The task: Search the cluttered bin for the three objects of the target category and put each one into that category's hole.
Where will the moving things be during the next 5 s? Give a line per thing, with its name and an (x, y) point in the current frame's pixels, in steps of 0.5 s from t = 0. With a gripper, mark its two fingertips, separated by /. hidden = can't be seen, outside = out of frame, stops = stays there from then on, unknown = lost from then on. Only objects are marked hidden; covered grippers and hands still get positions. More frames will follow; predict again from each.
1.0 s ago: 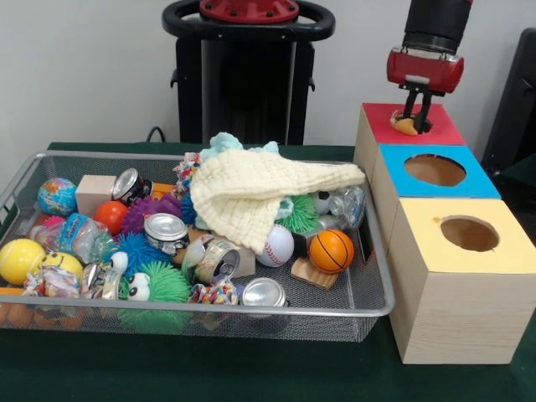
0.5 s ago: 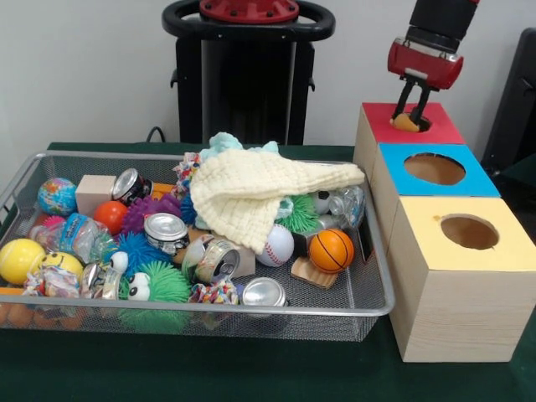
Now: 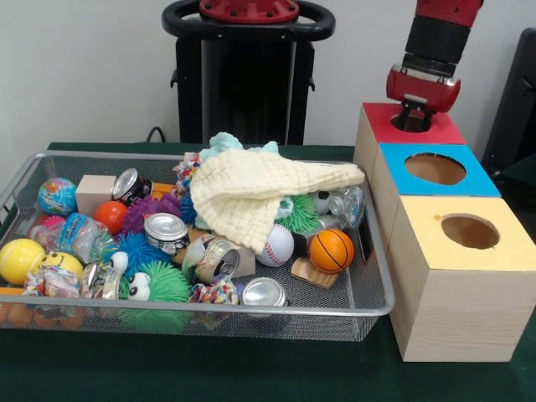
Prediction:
gripper: (405, 146)/(395, 143) (407, 156)/(397, 153) (407, 155)/(396, 153) (406, 155)/(396, 153) (402, 154)/(398, 153) (399, 153)/(399, 153) (397, 151)/(397, 151) (405, 147)/(387, 139) (408, 147)/(387, 138) (409, 146)/(389, 137) (401, 133)/(401, 133)

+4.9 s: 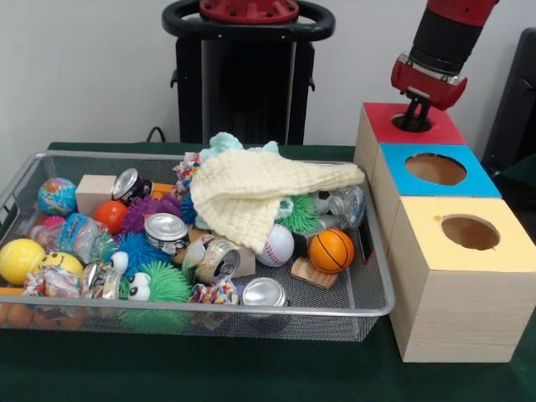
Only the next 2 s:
gripper: (400, 134)/(400, 134) (405, 129)/(405, 129) (396, 100)/(396, 100) (399, 86)/(399, 86) (417, 130)/(417, 130)

